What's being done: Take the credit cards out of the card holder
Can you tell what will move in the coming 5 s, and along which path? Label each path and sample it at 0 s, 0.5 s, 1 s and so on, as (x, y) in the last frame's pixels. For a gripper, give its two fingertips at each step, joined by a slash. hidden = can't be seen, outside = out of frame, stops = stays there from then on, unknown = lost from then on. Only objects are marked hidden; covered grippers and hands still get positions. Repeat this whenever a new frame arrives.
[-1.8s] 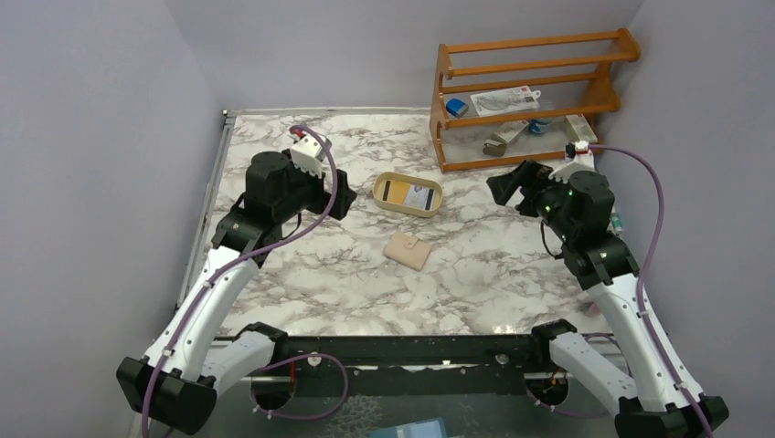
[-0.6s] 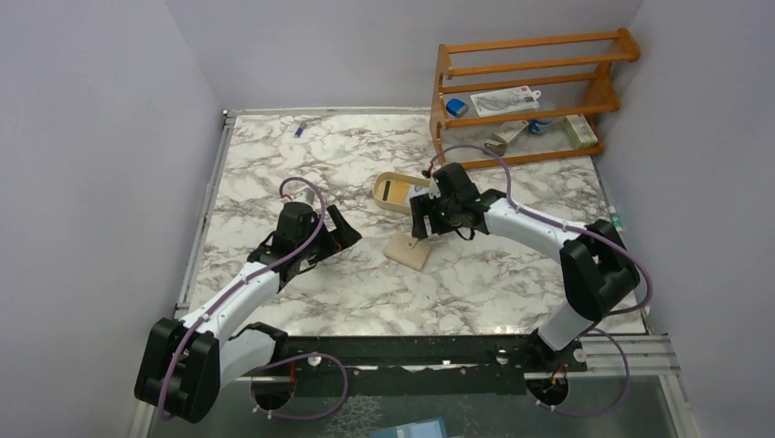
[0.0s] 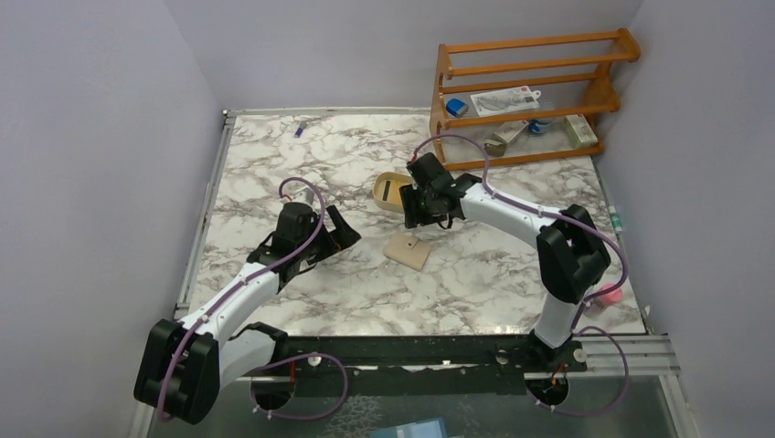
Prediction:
beige card holder: (408, 250) (408, 250) (408, 250) (407, 250) (407, 250) (406, 250) (405, 250) (400, 254) (390, 254) (384, 246) (401, 242)
robot's left gripper: (334, 247)/(359, 235) (332, 254)/(358, 242) (329, 255)/(355, 244) (328, 257)/(354, 246) (327, 258)/(353, 247) (326, 259)/(353, 248) (327, 260)/(353, 249) (346, 268)/(367, 255) (367, 259)/(385, 249) (374, 254)/(387, 247) (370, 248)/(388, 241)
robot's right gripper: (408, 224)/(425, 220) (402, 215)/(421, 221) (414, 247)/(428, 252) (401, 230)/(416, 235) (401, 233)/(414, 237) (404, 238)/(416, 242) (409, 240)/(409, 240) (401, 247)/(401, 247) (397, 245)/(397, 245) (393, 243)/(393, 243) (391, 220)/(391, 220)

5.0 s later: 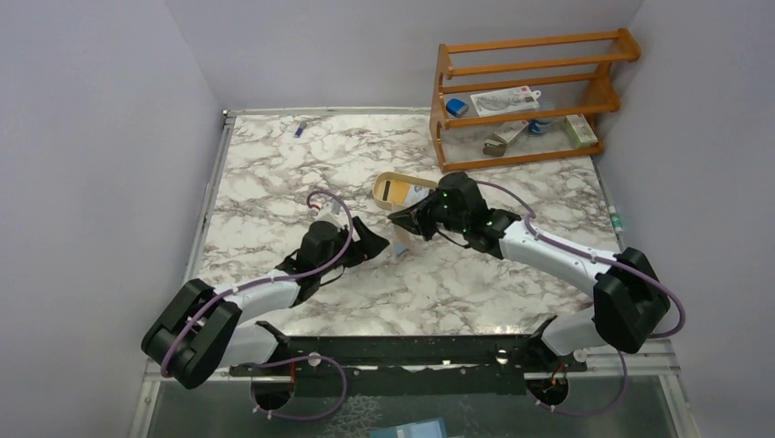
beige card holder: (401, 242) (399, 249) (402, 253) (410, 255) (411, 256) (409, 257) (407, 241) (405, 220) (409, 219) (405, 211) (400, 208)
robot's left gripper: (370, 248)/(388, 241) (363, 254)/(383, 246) (361, 248)/(383, 242) (362, 247)/(384, 242) (362, 246)/(384, 241) (363, 246)/(385, 241) (370, 252)/(391, 246) (377, 267)/(391, 256) (378, 257)/(383, 245) (372, 228)/(368, 212) (383, 216)/(369, 198)
robot's right gripper: (391, 219)/(391, 219) (395, 237)/(395, 237) (415, 232)/(435, 249) (419, 251)/(446, 260) (429, 255)/(449, 262) (427, 260)/(431, 262) (419, 235)/(419, 235) (410, 219)/(410, 219) (418, 206)/(418, 206) (414, 203)/(414, 203) (408, 201)/(408, 201)

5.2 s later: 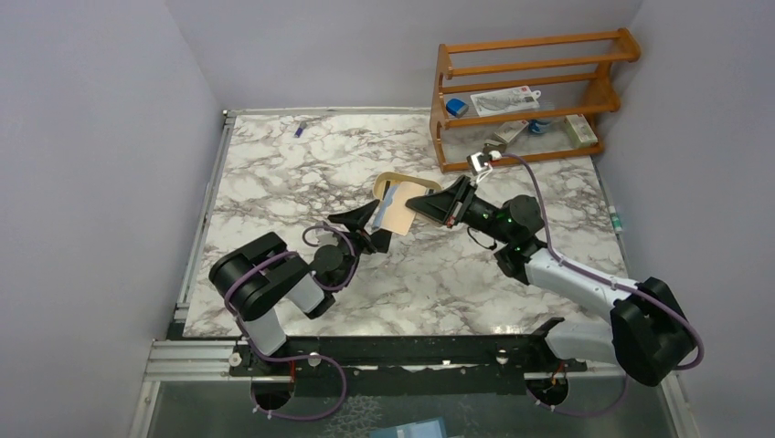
beige card holder: (400, 208) (402, 210) (398, 215) (394, 221) (389, 213) (370, 211) (360, 215) (354, 226) stops
robot's left gripper: (392, 218)/(378, 200) (388, 212)/(376, 199) (381, 205)/(381, 205) (366, 201)/(366, 201) (364, 177)/(364, 177) (363, 161)/(363, 161) (352, 171)/(352, 171) (346, 188)/(346, 188) (341, 193)/(341, 193) (333, 200)/(333, 200) (328, 197)/(328, 197)
robot's right gripper: (407, 201)/(407, 201) (407, 204)/(407, 204) (409, 209)/(409, 209) (413, 217)/(413, 218) (398, 224)/(405, 223) (400, 239)/(402, 239) (391, 226)/(399, 234) (385, 228)/(392, 239) (385, 234)/(388, 246) (373, 229)/(374, 242) (365, 231)/(366, 241)

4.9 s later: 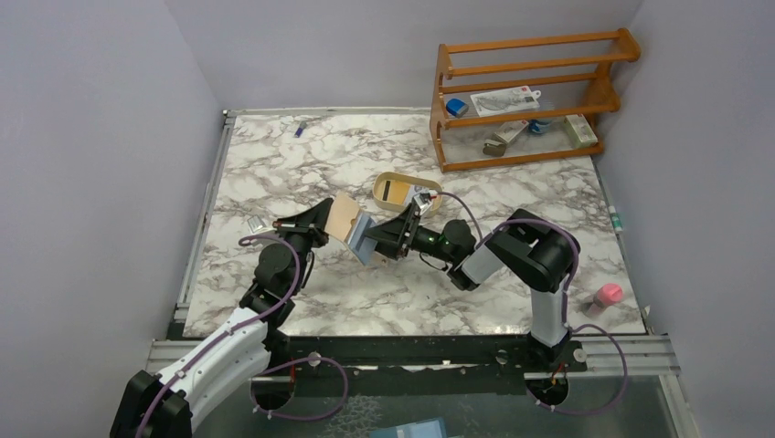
beige card holder: (356, 230) (357, 232) (364, 220) (386, 233) (398, 214) (404, 233) (407, 245) (406, 248) (406, 252) stops
robot's left gripper: (329, 197)/(329, 197) (324, 202)/(324, 202) (329, 208)/(330, 192) (327, 220)/(331, 206) (343, 220)/(345, 212) (358, 211)/(358, 211) (372, 227)/(379, 227) (375, 228)/(379, 227) (380, 220)/(380, 220) (372, 245)/(379, 241) (373, 250)/(374, 250)
robot's right gripper: (365, 231)/(366, 242) (366, 235)/(366, 235) (378, 223)/(378, 223) (395, 233)/(395, 233) (411, 214)/(412, 214) (421, 240)/(422, 240) (421, 240)/(421, 241) (421, 241)/(421, 241) (422, 248)/(423, 248) stops

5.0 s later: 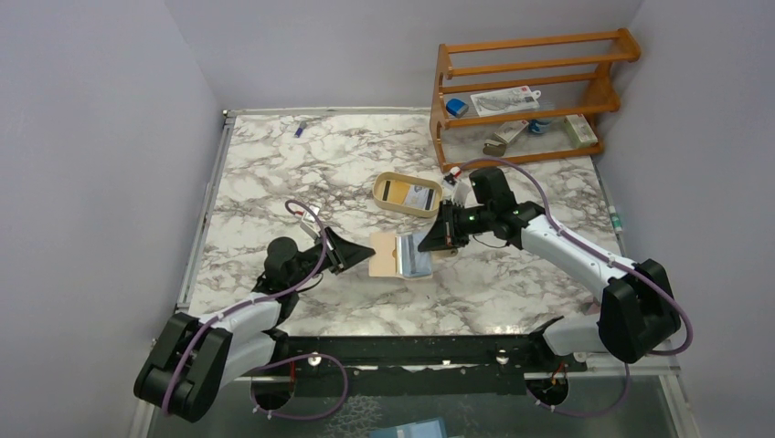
beige card holder: (406, 255) (406, 255) (408, 277) (412, 282) (417, 284) stops
robot's left gripper: (373, 250)/(374, 249) (375, 249)/(375, 249) (378, 270)/(378, 270) (388, 283)/(388, 283) (388, 283)/(388, 283) (388, 282)/(388, 282) (388, 282)/(388, 282) (388, 282)/(388, 282) (389, 281)/(389, 281) stops
robot's right gripper: (421, 248)/(421, 248) (421, 250)/(421, 250) (423, 270)/(424, 270) (423, 273)/(424, 273) (416, 237)/(438, 235) (400, 279)/(419, 280) (394, 281)/(412, 285) (385, 278)/(401, 284) (378, 286)/(391, 291) (380, 291)/(395, 295) (383, 295)/(398, 298)

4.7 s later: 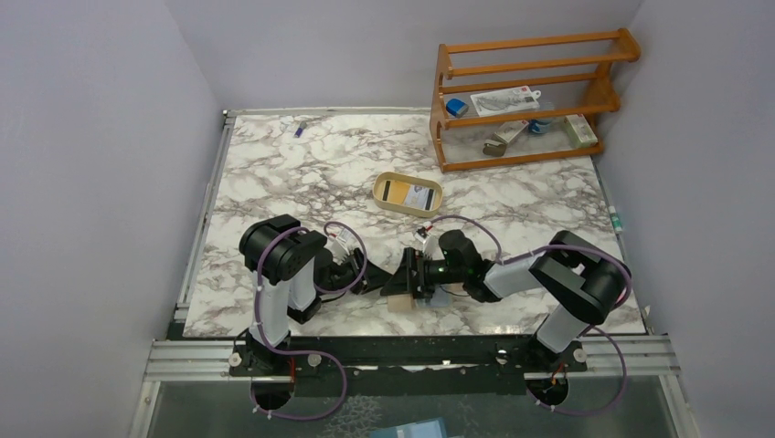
orange credit card: hidden hidden hidden hidden hidden hidden (406, 284) (410, 289) (413, 290) (416, 289) (420, 237)
robot's right gripper: (381, 293)/(396, 297) (383, 294)/(398, 298) (383, 294)/(398, 298) (388, 293)/(403, 297) (388, 292)/(403, 296) (382, 287)/(398, 292) (383, 281)/(398, 286) (393, 291)/(401, 293) (402, 293)/(402, 293) (411, 294)/(411, 294) (427, 245)/(427, 245)

